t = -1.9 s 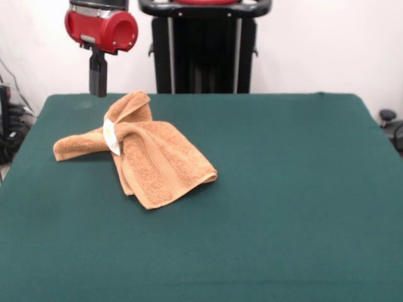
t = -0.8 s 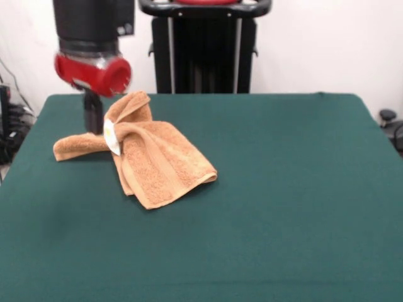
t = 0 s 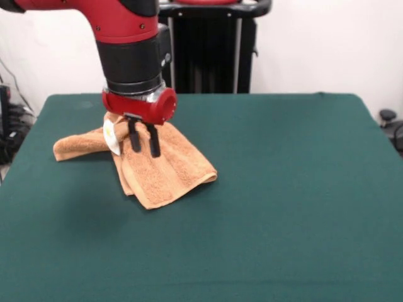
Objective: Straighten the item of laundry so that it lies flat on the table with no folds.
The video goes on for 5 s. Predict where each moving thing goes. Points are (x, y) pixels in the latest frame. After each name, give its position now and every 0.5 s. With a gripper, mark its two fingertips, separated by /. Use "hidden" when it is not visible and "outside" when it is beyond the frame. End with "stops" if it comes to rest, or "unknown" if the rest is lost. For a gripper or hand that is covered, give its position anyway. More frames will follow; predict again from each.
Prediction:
gripper: (149, 154)/(146, 153) (143, 140)/(122, 132) (125, 144)/(105, 136) (137, 158)/(117, 152) (144, 144)/(125, 137) (128, 126)/(107, 118) (118, 131)/(99, 123) (131, 147)/(112, 141) (129, 151)/(109, 145) (132, 148)/(113, 140) (128, 149)/(110, 139)

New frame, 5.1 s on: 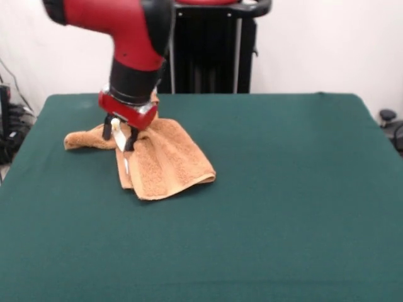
orange towel: (148, 148) (145, 150) (149, 149) (157, 149) (166, 148) (168, 148) (167, 147) (155, 139) (137, 152) (124, 153) (85, 140)
gripper: (127, 149)/(110, 140) (121, 150)/(108, 142) (128, 148)/(114, 142) (137, 148)/(122, 142) (146, 144)/(138, 141) (145, 141)/(145, 141) (144, 138)/(144, 138) (134, 116)/(134, 116) (123, 121)/(123, 121) (113, 125)/(113, 125) (84, 98)/(84, 98)

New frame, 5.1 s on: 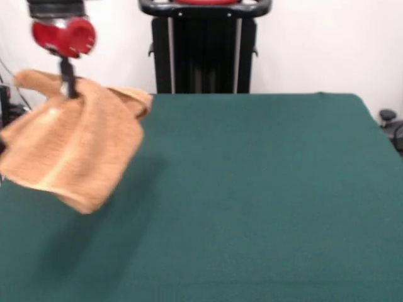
orange towel: (76, 137) (41, 133) (113, 146) (125, 152) (83, 149) (38, 138) (18, 123) (5, 112) (2, 114) (4, 124) (6, 128)
gripper: (71, 96)/(71, 96) (24, 89)/(24, 89) (105, 101)/(105, 101) (131, 116)/(131, 116) (79, 112)/(79, 112) (25, 101)/(25, 101) (7, 87)/(7, 87) outside outside outside outside

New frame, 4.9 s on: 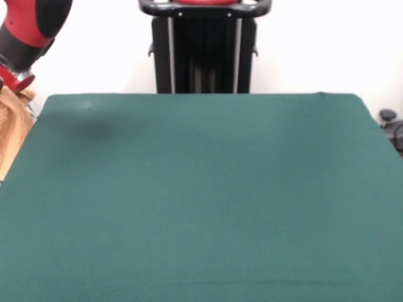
orange towel: (6, 128) (6, 130) (10, 132) (15, 131) (25, 130) (35, 131) (39, 133) (43, 134) (47, 135) (67, 137) (83, 137)
gripper: outside outside (5, 107)/(5, 107) (25, 110)/(25, 110) (47, 109)/(47, 109) (72, 115)/(72, 115) (80, 120)/(80, 120) (106, 133)/(106, 133) (107, 133)/(107, 133) (128, 137)/(128, 137) (150, 122)/(150, 122)

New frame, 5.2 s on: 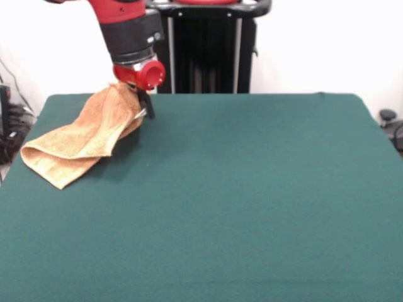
orange towel: (86, 136) (88, 133) (99, 137) (101, 133) (100, 132) (101, 132) (100, 132) (101, 133) (103, 135) (106, 141) (110, 149)
gripper: (150, 116)/(150, 116) (146, 103)/(146, 103) (157, 112)/(157, 112) (146, 119)/(146, 119) (139, 119)/(139, 119) (139, 120)/(139, 120) (140, 120)/(140, 120) (144, 121)/(144, 121) (151, 122)/(151, 122) (163, 128)/(163, 128) (176, 136)/(176, 136)

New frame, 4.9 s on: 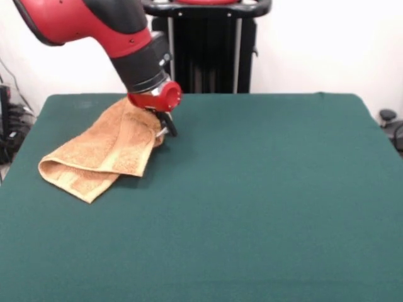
orange towel: (108, 147) (113, 154) (113, 154) (101, 133) (82, 95) (34, 70) (9, 79) (18, 105) (22, 120) (22, 126) (25, 127)
gripper: (173, 134)/(173, 134) (178, 138)/(178, 138) (166, 125)/(166, 125) (129, 91)/(129, 91) (87, 44)/(87, 44) outside outside (25, 80)/(25, 80) (26, 107)/(26, 107) (18, 115)/(18, 115) (29, 120)/(29, 120)

